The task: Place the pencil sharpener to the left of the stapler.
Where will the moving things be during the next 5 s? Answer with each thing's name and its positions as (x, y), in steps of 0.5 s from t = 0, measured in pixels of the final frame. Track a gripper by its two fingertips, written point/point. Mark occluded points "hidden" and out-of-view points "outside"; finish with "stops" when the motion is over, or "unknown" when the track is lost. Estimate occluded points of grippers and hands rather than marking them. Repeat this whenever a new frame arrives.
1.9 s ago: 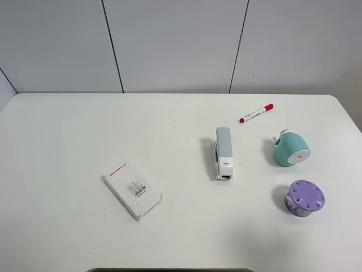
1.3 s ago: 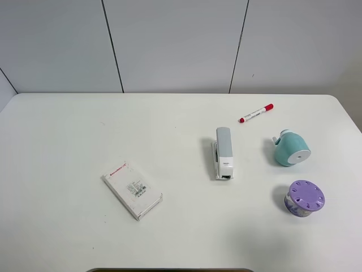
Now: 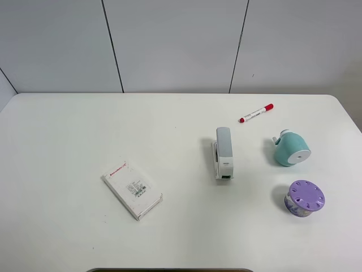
black robot gripper: outside (317, 118)/(361, 115) (292, 116)/(334, 113) (288, 126)/(329, 123) (283, 136)/(323, 134) (278, 143)/(317, 142) (274, 150)/(311, 148) (271, 156)/(308, 153) (273, 158)/(306, 154) (276, 158)/(305, 154) (277, 154)/(306, 149)

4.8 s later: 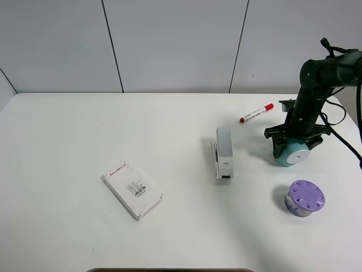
teal pencil sharpener: (292, 149) (294, 140) (295, 131) (297, 122) (266, 108) (234, 95) (200, 114) (174, 141) (175, 153) (175, 159) (175, 160)
black robot gripper: (276, 158)/(305, 154) (277, 149)/(307, 145) (279, 140)/(310, 136) (280, 131)/(313, 127) (249, 119)/(282, 112) (218, 108)/(250, 96) (186, 129)/(214, 113) (163, 156)/(187, 138) (164, 168)/(188, 150) (165, 175)/(188, 156) (165, 175)/(188, 156)

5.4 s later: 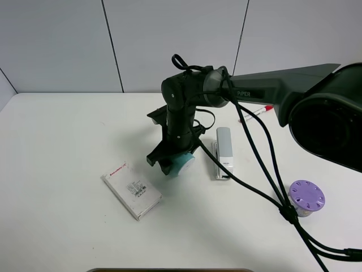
black robot gripper: (166, 175)/(189, 156) (166, 175)/(189, 156) (166, 175)/(189, 157) (165, 175)/(190, 156) (166, 167)/(193, 148) (171, 153)/(200, 133) (182, 107)/(218, 86) (227, 98)/(265, 89) outside outside outside

